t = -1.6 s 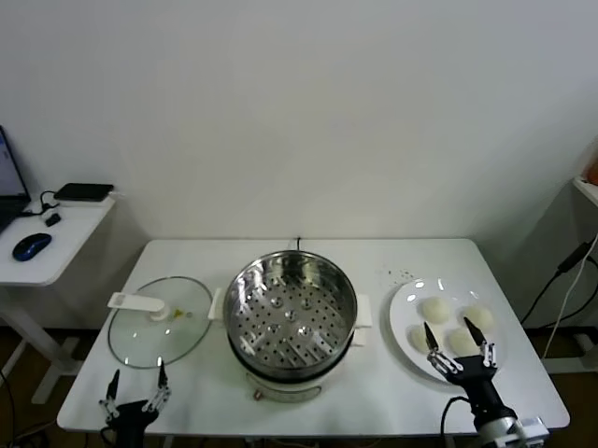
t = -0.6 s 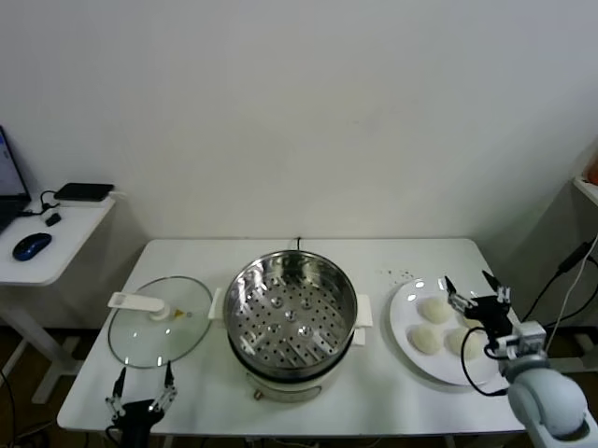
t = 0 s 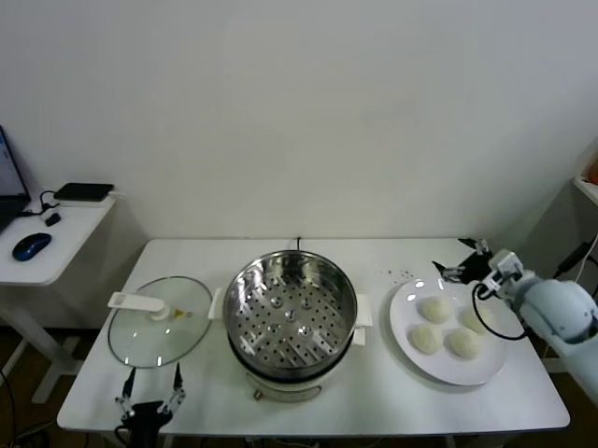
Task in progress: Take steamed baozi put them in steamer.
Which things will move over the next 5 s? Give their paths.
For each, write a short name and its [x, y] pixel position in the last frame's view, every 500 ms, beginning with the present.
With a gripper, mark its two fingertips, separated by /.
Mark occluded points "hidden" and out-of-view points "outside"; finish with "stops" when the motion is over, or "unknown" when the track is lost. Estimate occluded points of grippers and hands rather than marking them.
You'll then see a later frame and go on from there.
white baozi: [435, 310] [435, 310] [435, 310] [435, 310] [435, 310] [435, 310] [434, 308] [431, 296] [401, 259] [344, 243] [305, 254]
robot's left gripper: [135, 363]/[178, 358] [145, 364]/[187, 361] [147, 366]/[189, 363] [144, 367]/[186, 364] [141, 370]/[183, 367] [142, 371]/[184, 369] [141, 371]/[183, 369] [138, 370]/[181, 368] [141, 368]/[183, 367] [137, 367]/[180, 365] [134, 369]/[177, 366]
robot's right gripper: [451, 238]/[429, 265] [442, 257]/[437, 290] [445, 266]/[452, 299] [447, 276]/[458, 307] [441, 285]/[451, 315] [437, 292]/[446, 321] [439, 294]/[444, 315] [435, 273]/[441, 294] [394, 233]/[405, 256] [317, 223]/[339, 242] [281, 246]/[308, 256]

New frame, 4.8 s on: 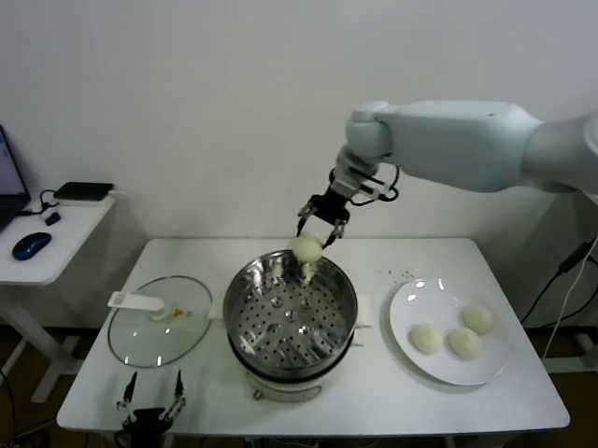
white baozi: [307, 248] [301, 261] [295, 275] [294, 280] stops
white baozi: [427, 338] [427, 338] [427, 338] [427, 338] [427, 338] [427, 338] [427, 338] [427, 338] [427, 338] [427, 338] [425, 326]
robot's right gripper: [290, 236]/[316, 248] [283, 258]/[310, 266] [282, 266]/[308, 273] [276, 263]/[309, 272] [287, 248]/[322, 264] [367, 255]/[393, 286] [436, 289]/[448, 324] [433, 309]/[443, 343] [430, 313]/[439, 346] [428, 318]/[436, 349] [427, 318]/[433, 340]

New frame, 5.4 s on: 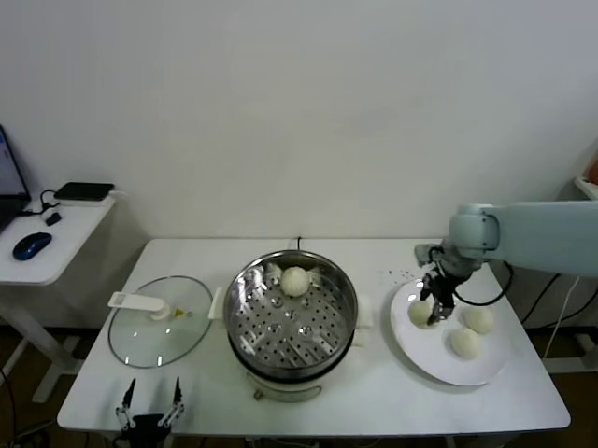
white baozi: [423, 314] [374, 275] [302, 268] [267, 289] [264, 305] [264, 311] stops
robot's right gripper: [423, 294]/[430, 317] [373, 254]/[378, 279] [296, 250]/[299, 275] [265, 274]/[268, 299] [265, 289]/[269, 314] [266, 279]/[270, 315] [346, 258]/[357, 293] [434, 282]/[449, 316] [458, 305]/[473, 338] [464, 320]/[478, 353] [466, 325]/[476, 351]

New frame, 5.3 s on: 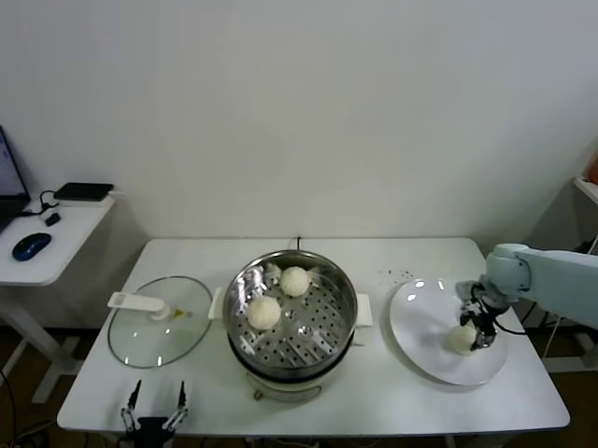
white baozi: [463, 339] [423, 295] [360, 284] [316, 306] [288, 337] [282, 342] stops
robot's right gripper: [463, 322]/[473, 346] [418, 270]/[435, 295] [347, 264]/[377, 282] [290, 300]/[322, 308] [270, 328]/[301, 333] [274, 316]/[314, 324] [381, 256]/[415, 278] [464, 267]/[491, 294] [478, 290]/[498, 320] [473, 298]/[491, 328] [476, 304]/[490, 327]

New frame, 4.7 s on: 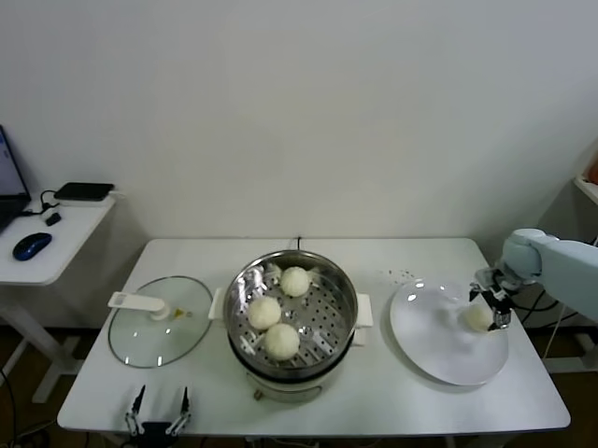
white baozi: [478, 318] [479, 318] [438, 286] [386, 268] [339, 284] [326, 308] [323, 314] stops
robot's left gripper: [145, 380]/[186, 382] [144, 380]/[185, 381] [146, 378]/[187, 379] [149, 376]/[190, 378] [147, 375]/[188, 377] [146, 376]/[187, 378] [146, 376]/[187, 378] [147, 371]/[188, 372] [149, 368]/[191, 370] stops
robot's right gripper: [474, 298]/[491, 328] [478, 307]/[489, 325] [454, 276]/[465, 294] [386, 250]/[394, 272] [333, 267]/[339, 291] [327, 294]/[333, 317] [324, 291]/[333, 326] [327, 257]/[329, 294] [327, 224]/[310, 258] [368, 212]/[337, 236] [421, 314]/[387, 325]

